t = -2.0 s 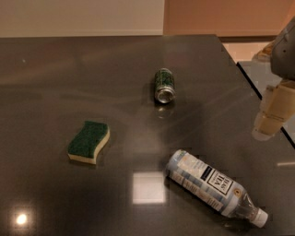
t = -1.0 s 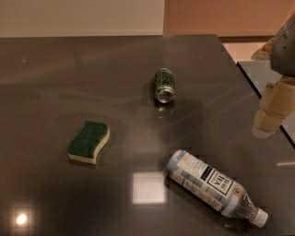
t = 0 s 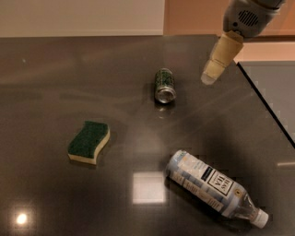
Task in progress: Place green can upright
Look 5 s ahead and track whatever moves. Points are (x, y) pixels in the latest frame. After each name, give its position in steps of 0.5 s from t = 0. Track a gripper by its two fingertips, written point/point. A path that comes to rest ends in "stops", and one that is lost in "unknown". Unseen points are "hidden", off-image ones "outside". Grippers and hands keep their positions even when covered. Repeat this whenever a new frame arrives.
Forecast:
robot gripper: (206, 82)/(223, 41) (185, 71)/(211, 40) (169, 70)/(206, 43) (157, 74)/(204, 48) (151, 79)/(200, 54) (147, 83)/(197, 61) (143, 88)/(193, 68) (139, 86)/(191, 69) (135, 83)/(189, 71) (131, 82)/(186, 74) (130, 83)/(184, 78)

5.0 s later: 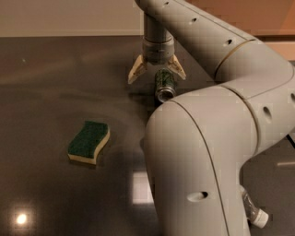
green can: (165, 86) (162, 86) (161, 85) (162, 82) (165, 79) (170, 77) (176, 76) (178, 74) (180, 76) (175, 82) (174, 85)
robot gripper: (130, 83)/(184, 78) (141, 88)/(177, 86) (148, 87)/(173, 85) (149, 84)/(174, 81) (149, 79)/(176, 77) (154, 77)/(177, 71) (161, 74)/(177, 67) (164, 72)/(175, 64) (165, 74)/(175, 66) (161, 83)/(172, 71) (161, 86)/(171, 74)

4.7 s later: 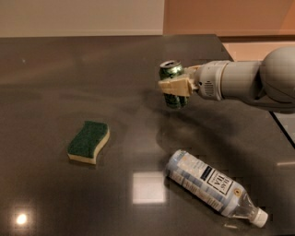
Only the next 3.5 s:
green can: (174, 84) (174, 85) (175, 84) (177, 85) (178, 87) (178, 88) stops
robot gripper: (160, 86)/(171, 73) (161, 87)/(171, 74) (163, 86)/(173, 74) (165, 86)/(175, 75) (166, 88)/(177, 77) (167, 89)/(177, 77) (165, 95)/(186, 74) (162, 102)/(195, 71)

